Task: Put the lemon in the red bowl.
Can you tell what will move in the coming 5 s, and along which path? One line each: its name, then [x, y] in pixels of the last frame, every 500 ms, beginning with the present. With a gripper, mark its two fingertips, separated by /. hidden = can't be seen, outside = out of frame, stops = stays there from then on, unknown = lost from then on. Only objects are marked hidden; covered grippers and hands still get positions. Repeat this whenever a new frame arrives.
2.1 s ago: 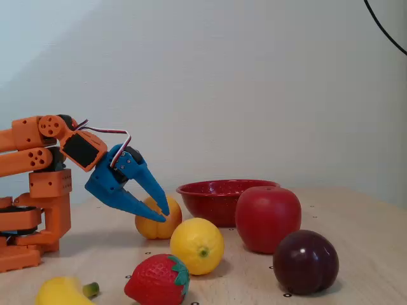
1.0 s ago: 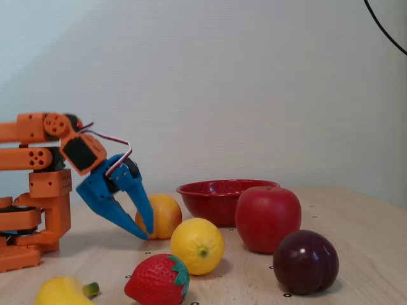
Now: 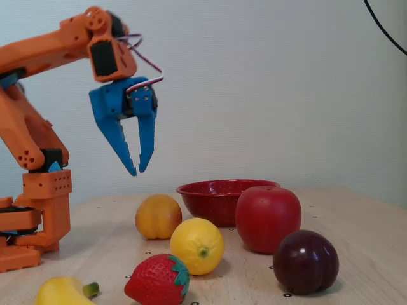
blue robot gripper: [135, 175]/[142, 172] [132, 191]/[174, 184] [128, 206]/[206, 197] [128, 224]/[237, 211] [141, 250]/[258, 231] [158, 263]/[273, 244] [159, 267]/[275, 251] [161, 268]/[275, 254] [161, 268]/[271, 259] [162, 268]/[261, 268] [169, 266]/[254, 268]

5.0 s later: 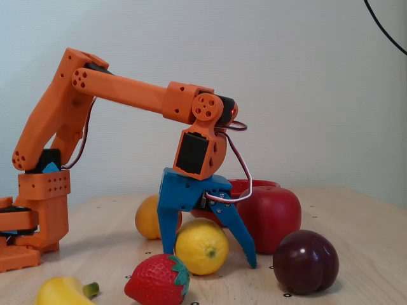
yellow lemon: [202, 247] [202, 246] [202, 245] [195, 245] [204, 177] [214, 108] [218, 124] [222, 162] [226, 200] stops
blue robot gripper: [169, 266]/[254, 268] [171, 263]/[245, 266] [172, 261]/[235, 265] [163, 261]/[226, 266] [182, 196]/[236, 186] [200, 131]/[245, 106] [208, 139]/[245, 111] [212, 166]/[243, 136] [218, 193]/[242, 161] [215, 158]/[219, 153] [195, 159]/[200, 153]

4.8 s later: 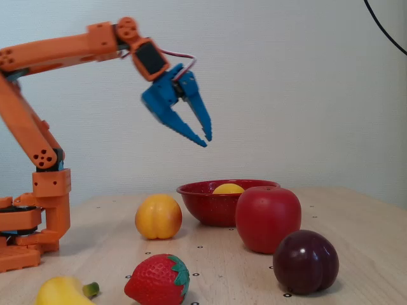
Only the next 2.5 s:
blue robot gripper: [205, 146]/[211, 140] [179, 178]/[183, 171] [174, 195]/[178, 188] [170, 212]/[173, 205] [167, 218]/[170, 212] [165, 220]/[168, 214]

